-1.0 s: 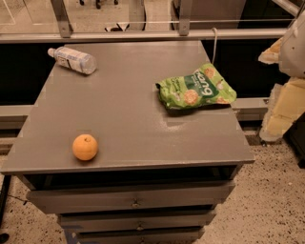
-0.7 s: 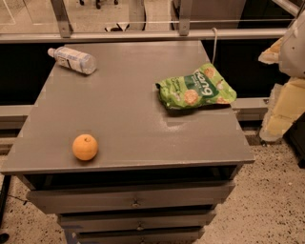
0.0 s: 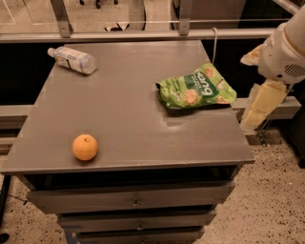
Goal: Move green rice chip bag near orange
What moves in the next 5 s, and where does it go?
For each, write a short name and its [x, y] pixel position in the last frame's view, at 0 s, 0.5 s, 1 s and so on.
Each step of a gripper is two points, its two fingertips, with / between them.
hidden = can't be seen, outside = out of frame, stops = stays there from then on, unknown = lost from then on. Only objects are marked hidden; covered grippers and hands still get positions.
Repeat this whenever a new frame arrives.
green rice chip bag: [196, 89] [196, 89] [196, 89] [196, 88] [194, 86] [192, 83] [183, 81] [169, 80] [155, 83] [147, 95] [138, 108]
robot gripper: [241, 61]/[244, 129] [223, 60]/[228, 123] [205, 60]/[212, 117] [191, 61]/[198, 111] [186, 67]/[190, 104] [181, 73]/[183, 97] [171, 73]/[172, 93] [157, 71]/[158, 92] [144, 73]/[146, 95] [136, 85]/[139, 107] [128, 97]/[132, 119]

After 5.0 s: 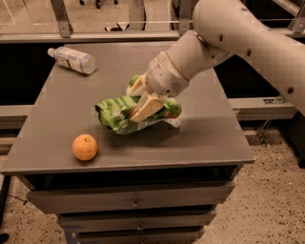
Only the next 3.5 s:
green rice chip bag: [138, 108] [136, 113] [135, 114] stops
robot gripper: [128, 97]/[132, 119] [124, 106]/[130, 127] [123, 107]/[130, 129] [122, 105]/[131, 132] [121, 99]/[135, 140] [121, 92]/[141, 147] [135, 83]/[157, 142] [148, 77]/[169, 135]

